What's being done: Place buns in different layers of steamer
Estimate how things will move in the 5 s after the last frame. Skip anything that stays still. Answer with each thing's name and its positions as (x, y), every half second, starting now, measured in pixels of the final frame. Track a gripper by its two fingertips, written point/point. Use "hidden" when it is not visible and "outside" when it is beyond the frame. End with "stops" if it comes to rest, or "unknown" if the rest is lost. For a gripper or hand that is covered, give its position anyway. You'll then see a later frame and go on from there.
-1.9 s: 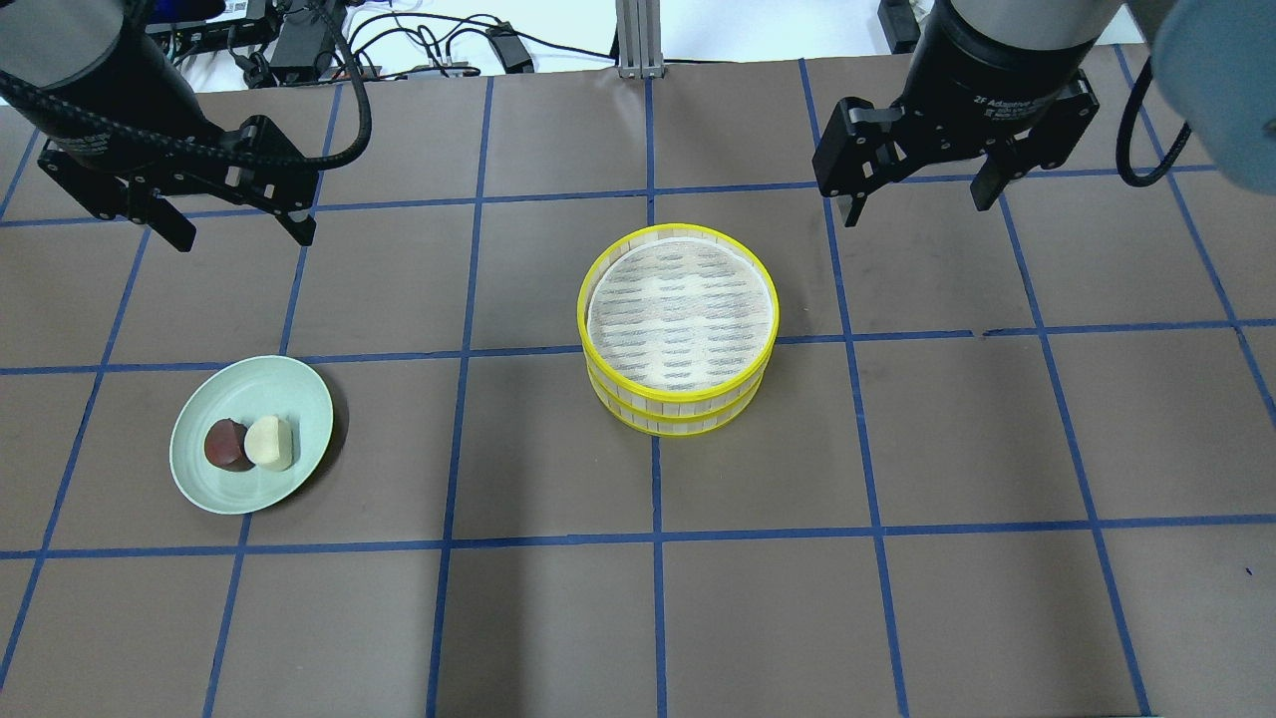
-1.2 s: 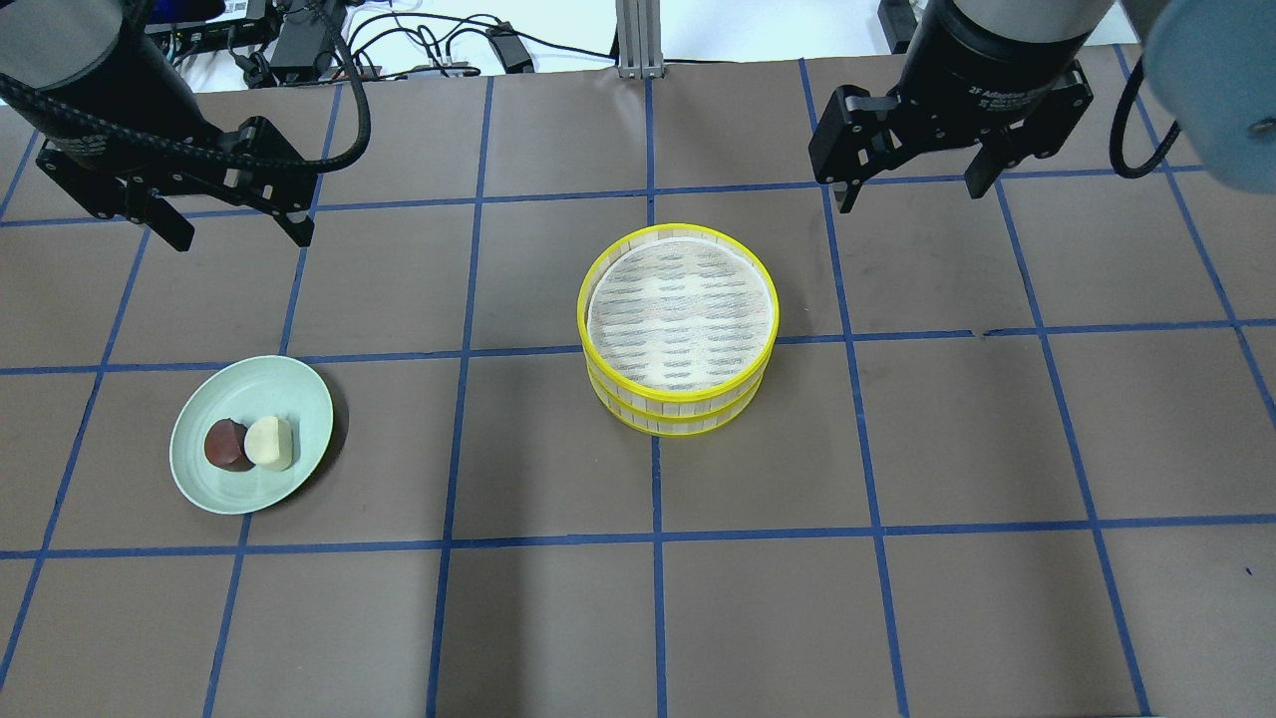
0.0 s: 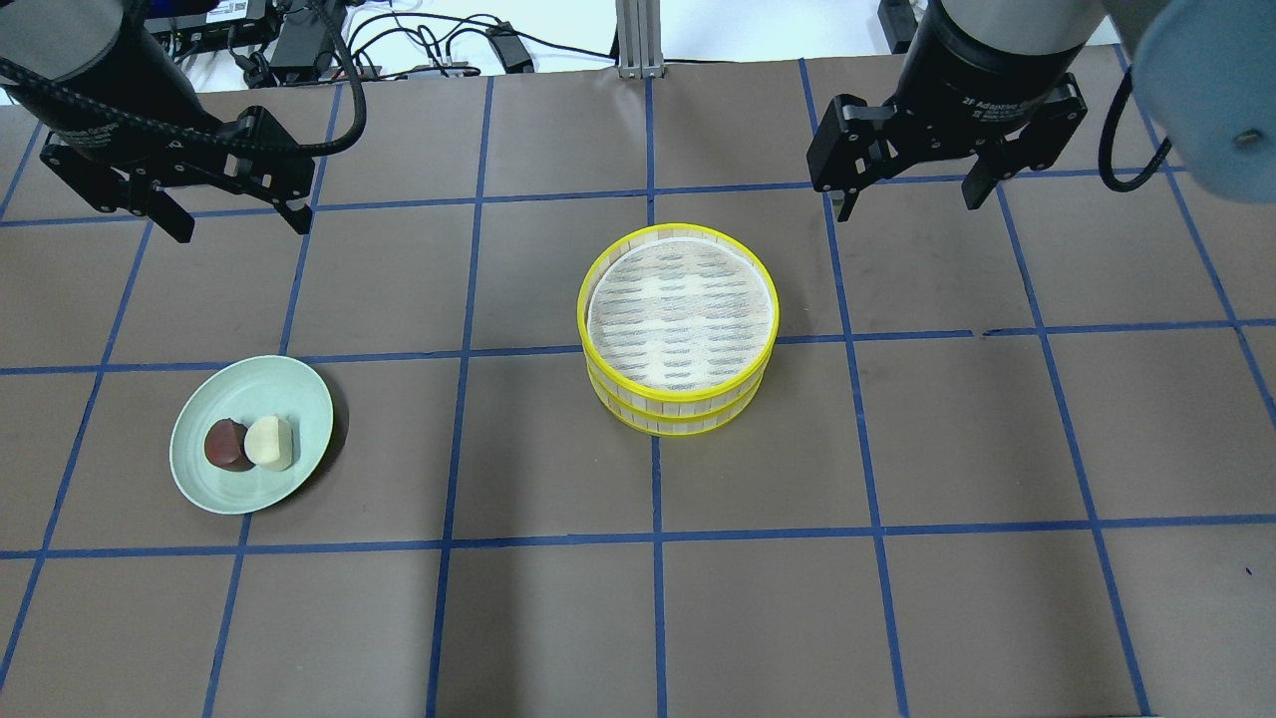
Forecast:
yellow-rimmed steamer tray: (678, 319) (678, 319) (678, 319) (678, 319) (683, 326) (705, 297) (763, 256) (824, 270) (880, 272) (894, 272) (897, 273)
white bun: (269, 443) (269, 443) (269, 443) (269, 443) (269, 443) (269, 443) (269, 443) (269, 443) (269, 443) (269, 440) (271, 417)
robot's left gripper: (195, 235)/(303, 226) (160, 264)/(260, 246) (198, 339)/(282, 317) (223, 385)/(299, 368) (225, 398)/(285, 395) (237, 408)/(297, 409) (241, 412)/(299, 414) (247, 415)/(302, 416) (259, 419)/(299, 421) (276, 419)/(281, 419) (274, 393)/(277, 393)
robot's right gripper: (843, 209)/(961, 200) (818, 227)/(926, 219) (768, 264)/(852, 260) (750, 309)/(812, 307) (778, 318)/(786, 318) (802, 290)/(810, 290) (890, 245)/(900, 245) (957, 259)/(968, 259) (1009, 252)/(1021, 252) (1025, 254)/(1037, 253) (1027, 255)/(1039, 254)

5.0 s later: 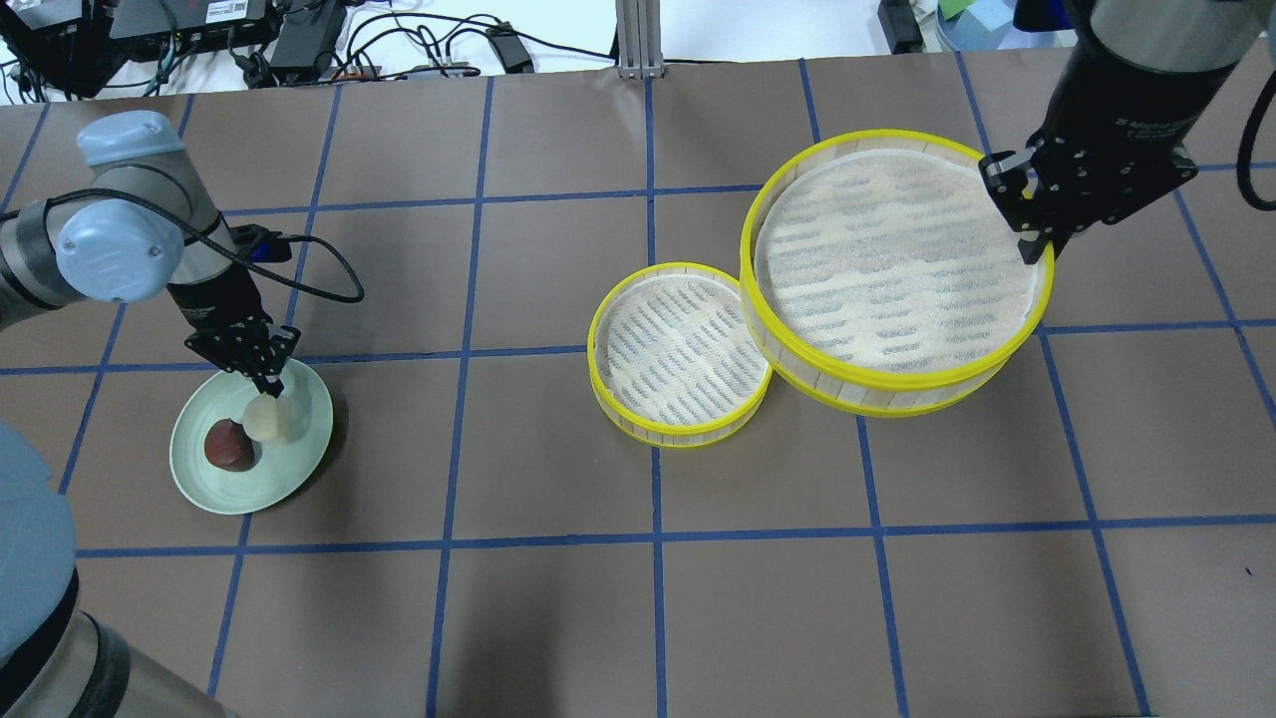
yellow-rimmed steamer tray: (897, 273) (897, 273) (897, 273) (896, 274) (896, 275) (895, 275) (882, 271) (794, 264) (695, 298) (681, 308) (673, 319)
white bun: (269, 419) (328, 354) (398, 310) (489, 305) (580, 300) (640, 307) (636, 305) (636, 305) hidden hidden hidden
robot's left gripper: (274, 394)/(277, 395) (298, 331)/(301, 331) (411, 269)/(414, 268) (542, 242)/(544, 241) (617, 253)/(619, 252) (630, 268)/(650, 258) (519, 258)/(585, 236) (344, 271)/(415, 251) (213, 337)/(287, 316) (196, 404)/(272, 382) (195, 441)/(269, 419)
robot's right gripper: (1027, 255)/(1039, 254) (1027, 255)/(1039, 254) (1027, 254)/(1039, 254) (1027, 255)/(1038, 254) (1025, 256)/(1037, 256) (1027, 257)/(1038, 257) (1023, 254)/(1034, 254) (909, 249)/(919, 249) (791, 289)/(800, 288) (769, 293)/(777, 293) (767, 306)/(775, 305)

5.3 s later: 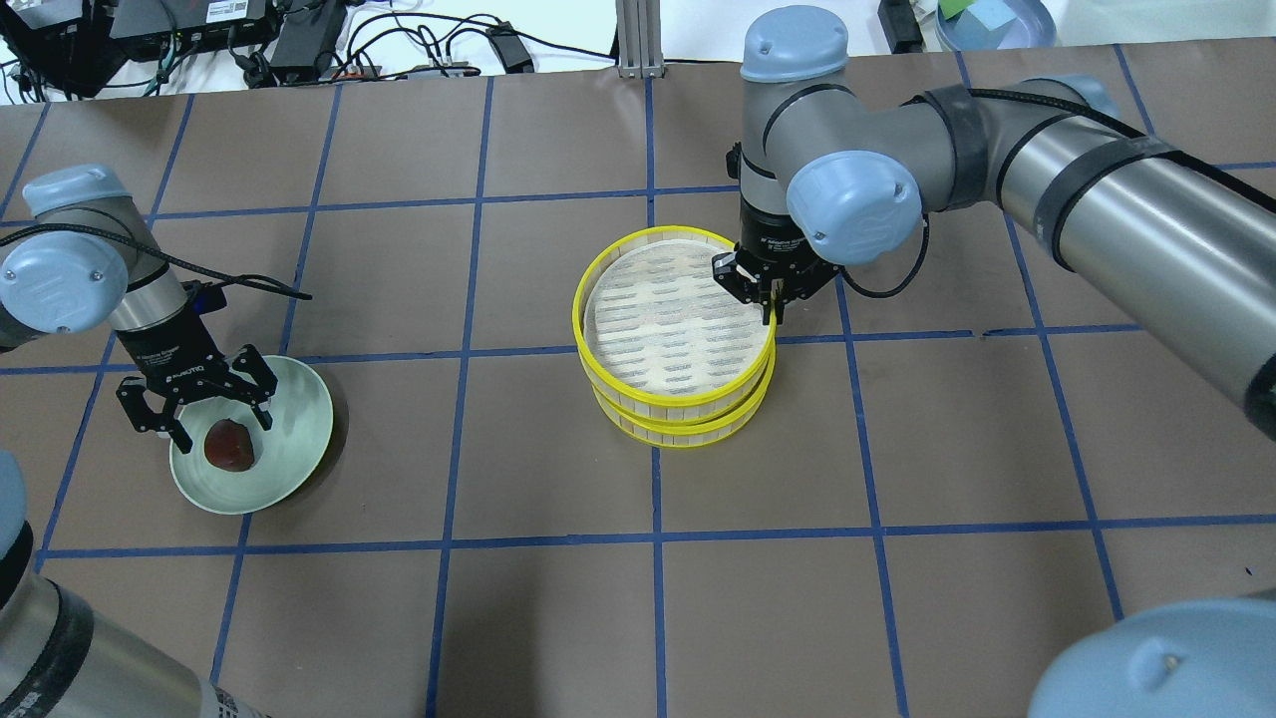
brown bun: (227, 445) (236, 440) (244, 403) (256, 336) (315, 278) (437, 244) (574, 249) (644, 271) (676, 278) (698, 281) (713, 284)
robot's left gripper: (194, 450)/(268, 428) (219, 444)/(271, 427) (239, 401)/(253, 396) (247, 328)/(257, 324) (293, 269)/(302, 265) (433, 230)/(441, 225) (560, 241)/(568, 234) (637, 262)/(644, 256) (636, 290)/(677, 250) (573, 240)/(635, 189) (444, 202)/(512, 167)
robot's right gripper: (769, 315)/(777, 315) (774, 316)/(781, 315) (776, 316)/(783, 316) (755, 307)/(806, 304) (786, 245)/(887, 241) (834, 233)/(950, 232) (835, 239)/(950, 239) (834, 240)/(949, 239) (835, 240)/(950, 239) (828, 216)/(942, 216) (823, 202)/(933, 200)

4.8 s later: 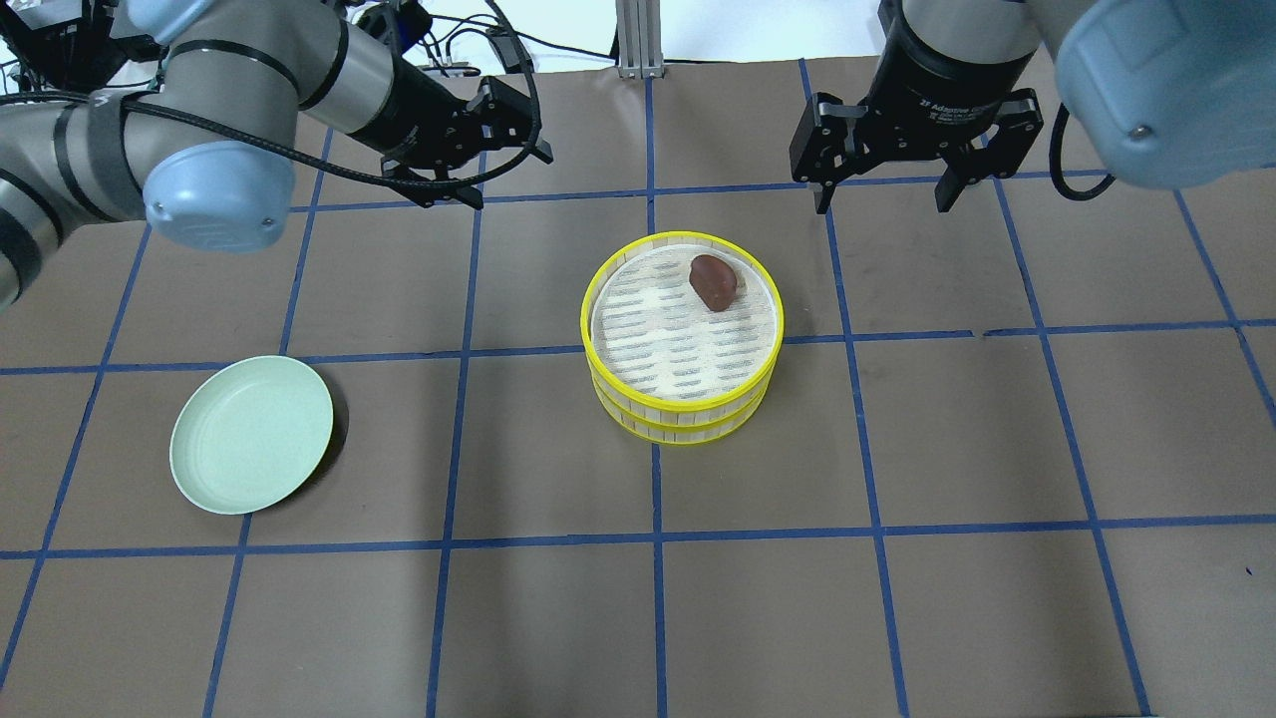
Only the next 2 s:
robot's left gripper: (483, 201)/(546, 159) (336, 214)/(421, 201) (218, 238)/(320, 239) (172, 248)/(283, 250) (214, 250)/(321, 242)

